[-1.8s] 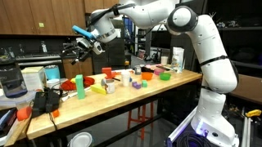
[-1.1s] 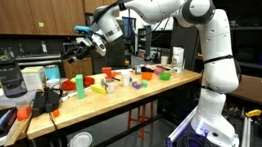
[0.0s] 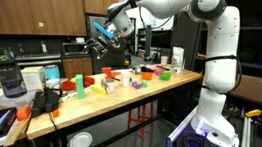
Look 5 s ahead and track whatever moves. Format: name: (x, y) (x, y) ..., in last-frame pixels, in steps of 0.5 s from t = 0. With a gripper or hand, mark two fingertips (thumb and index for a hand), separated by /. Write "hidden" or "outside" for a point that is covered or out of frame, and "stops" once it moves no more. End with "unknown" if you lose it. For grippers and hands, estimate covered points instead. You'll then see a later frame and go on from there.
gripper: (94, 60)/(83, 52) (94, 68)/(84, 60) (99, 71)/(89, 63) (111, 65)/(101, 63) (122, 50)/(111, 55) (124, 43)/(114, 50) (118, 47)/(113, 53) (112, 50)/(112, 54) (115, 54)/(118, 56) (125, 60)/(128, 60) (124, 60)/(128, 60)

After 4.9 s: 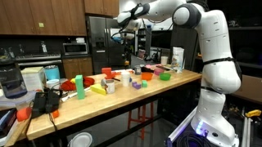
gripper: (124, 60)/(128, 60) (124, 60)/(128, 60) (124, 60)/(128, 60) (124, 63)/(128, 63) (124, 64)/(128, 65) (122, 65)/(126, 67) (121, 66)/(124, 68) (120, 67)/(123, 70) (120, 69)/(123, 72) (119, 70)/(122, 73) (118, 71)/(121, 74)

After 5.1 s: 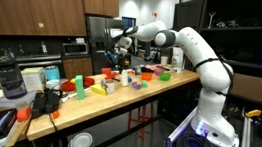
white plastic cup: (124, 81) (123, 82) (122, 84) (122, 84) (123, 85) (124, 85) stops
gripper: (118, 71)/(121, 75) (117, 72)/(119, 76) (116, 76)/(117, 77) (116, 77)/(116, 77) (115, 76)/(115, 76) (114, 73)/(116, 75) (114, 72)/(119, 76) (116, 73)/(121, 77) (117, 74)/(122, 77) (124, 73)/(130, 74) (126, 68)/(132, 69)

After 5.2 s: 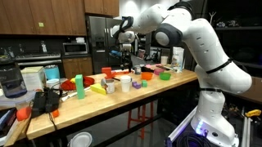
white plastic cup: (126, 82) (124, 83) (123, 84) (121, 84) (102, 97) (102, 108) (106, 125) hidden hidden hidden hidden
white plastic cup: (126, 86) (124, 87) (123, 87) (122, 88) (113, 92) (115, 107) (120, 130) hidden hidden hidden hidden
hand on the left: outside outside outside outside outside outside (98, 36)/(97, 36) (61, 39)/(59, 40) (19, 38)/(18, 39) outside outside
gripper: (125, 69)/(131, 71) (122, 74)/(129, 78) (122, 75)/(130, 80) (124, 78)/(128, 81) (127, 79)/(127, 79) (127, 78)/(127, 78) (124, 74)/(127, 76) (123, 68)/(129, 72) (126, 66)/(134, 69) (128, 68)/(136, 69) (128, 70)/(136, 70)

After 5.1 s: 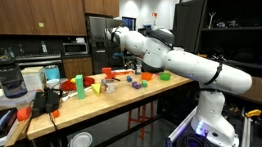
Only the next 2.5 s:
gripper: (128, 70)/(136, 70) (133, 65)/(141, 63) (135, 61)/(143, 56) (136, 61)/(143, 56) (138, 60)/(145, 55) (139, 59)/(147, 53)

